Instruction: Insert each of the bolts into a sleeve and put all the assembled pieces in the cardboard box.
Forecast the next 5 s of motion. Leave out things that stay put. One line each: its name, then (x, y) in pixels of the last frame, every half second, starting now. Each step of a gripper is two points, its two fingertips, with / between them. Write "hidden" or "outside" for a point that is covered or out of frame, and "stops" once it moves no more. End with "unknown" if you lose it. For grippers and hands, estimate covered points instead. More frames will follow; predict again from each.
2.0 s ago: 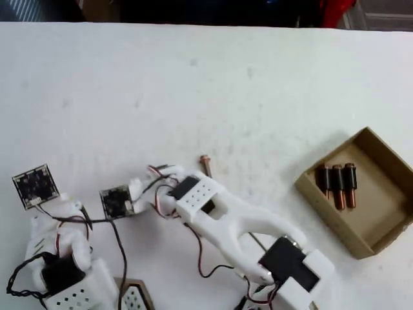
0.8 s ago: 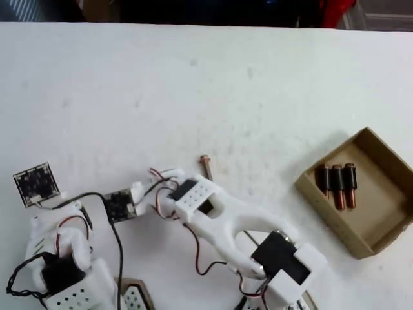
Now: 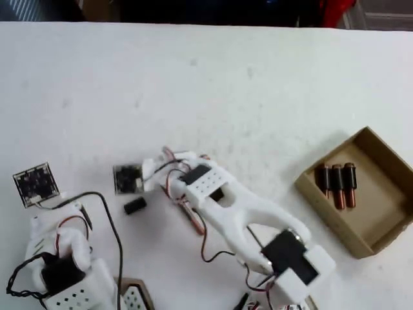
left gripper: (59, 203)/(66, 201) (59, 203)/(66, 201) (59, 203)/(66, 201) (59, 203)/(66, 201) (59, 203)/(66, 201) (60, 203)/(67, 201) (63, 203)/(70, 200) (66, 202)/(73, 200) (77, 201)/(85, 199) (90, 199)/(98, 199) (97, 192)/(105, 192)
right gripper: (171, 190)/(171, 178) (190, 172)/(196, 162) (224, 170)/(233, 162) (231, 173)/(240, 165) (231, 174)/(240, 166) (231, 175)/(240, 167) (232, 173)/(241, 166) (232, 172)/(241, 164) (245, 171)/(254, 164) (259, 170)/(269, 164) (262, 171)/(274, 166)

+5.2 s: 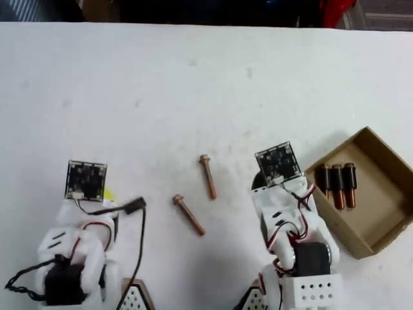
copper bolt: (208, 176) (208, 176) (208, 176) (208, 176) (208, 176) (208, 176) (204, 177) (201, 177) (196, 173) (180, 161) (157, 143)
black sleeve: hidden (267, 172) (268, 170) (269, 169) (270, 168) (270, 168) (270, 168) (270, 168) (270, 166) (251, 165) (219, 165)
left gripper: (98, 188)/(106, 188) (100, 183)/(108, 184) (135, 176)/(149, 178) (169, 170)/(190, 173) (197, 166)/(224, 168) (197, 166)/(222, 167) (197, 166)/(211, 166) (197, 166)/(205, 166) (194, 161)/(202, 162) (178, 147)/(187, 149) (155, 129)/(164, 131)
right gripper: (261, 171)/(274, 167) (259, 172)/(273, 169) (261, 170)/(274, 167) (262, 169)/(276, 166) (263, 168)/(277, 165) (263, 168)/(277, 165) (263, 168)/(277, 165) (263, 168)/(277, 165) (263, 166)/(276, 162) (243, 164)/(257, 159) (210, 164)/(224, 157)

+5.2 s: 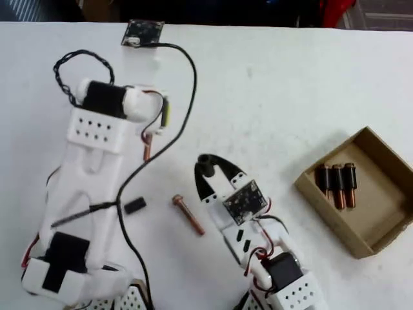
copper bolt: (148, 136) (143, 131) (154, 118) (168, 121) (182, 127) (188, 129) (189, 132) (191, 143) (193, 152) (194, 156) (195, 160)
black sleeve: (206, 165) (198, 164) stops
left gripper: (145, 122)/(155, 123) (139, 113)/(151, 115) (148, 106)/(162, 108) (162, 110)/(177, 113) (175, 116)/(191, 119) (182, 118)/(197, 121) (182, 121)/(197, 124) (184, 133)/(198, 136) (185, 143)/(201, 147) (186, 144)/(211, 152) (186, 145)/(221, 158)
right gripper: (197, 164)/(211, 156) (190, 164)/(205, 155) stops

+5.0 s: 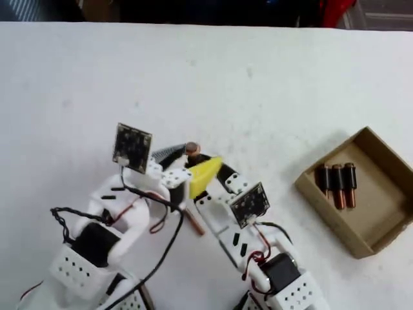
copper bolt: (195, 160) (196, 166) (205, 162) (232, 154) (254, 152) hidden hidden hidden hidden hidden hidden
black sleeve: (196, 165) (196, 165) (205, 161) (232, 154) (254, 154) hidden hidden hidden hidden hidden hidden
left gripper: (186, 145)/(221, 158) (153, 126)/(192, 135) (118, 122)/(146, 126) (102, 144)/(108, 145) (108, 158)/(112, 159) (112, 170)/(117, 171) (116, 183)/(122, 184) (119, 191)/(125, 192) (119, 191)/(125, 192) (118, 191)/(125, 192) (101, 199)/(107, 199)
right gripper: (187, 165)/(202, 156) (187, 165)/(202, 156) (196, 160)/(212, 152) (223, 151)/(240, 145) (259, 153)/(276, 149) (297, 161)/(312, 159) (335, 169)/(348, 170) (356, 175)/(369, 176) (353, 178)/(367, 175) (348, 163)/(368, 159) (301, 149)/(318, 138)

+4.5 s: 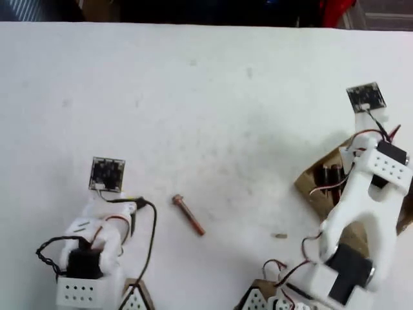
left gripper: (118, 191)/(125, 192) (101, 199)/(107, 199) (95, 203)/(102, 202) (79, 204)/(86, 202) (75, 206)/(82, 203) (67, 208)/(75, 206) stops
right gripper: (348, 163)/(368, 159) (301, 149)/(318, 138) (237, 160)/(251, 146) (189, 181)/(199, 162) (170, 193)/(177, 171) (157, 198)/(160, 170) (146, 205)/(148, 176) (139, 211)/(138, 185) (140, 213)/(137, 191) (145, 209)/(143, 192) (150, 205)/(149, 192)

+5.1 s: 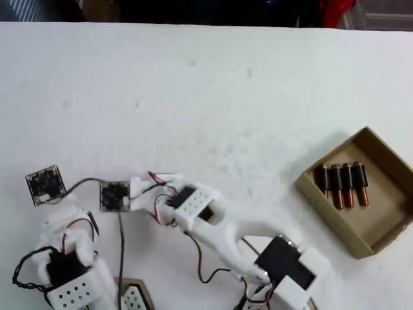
left gripper: (66, 209)/(74, 206) (66, 209)/(73, 206) (66, 209)/(73, 206) (66, 209)/(73, 206) (66, 209)/(73, 206) (66, 209)/(73, 206) (66, 209)/(73, 206) (66, 209)/(73, 206) (71, 208)/(78, 205) (77, 206)/(84, 204) (77, 206)/(85, 203)
right gripper: (151, 204)/(150, 192) (177, 183)/(181, 172) (203, 174)/(210, 164) (217, 183)/(225, 174) (216, 185)/(224, 176) (215, 187)/(221, 177) (214, 187)/(219, 177) (214, 179)/(220, 169) (213, 167)/(221, 157) (215, 163)/(225, 154) (217, 163)/(229, 154)

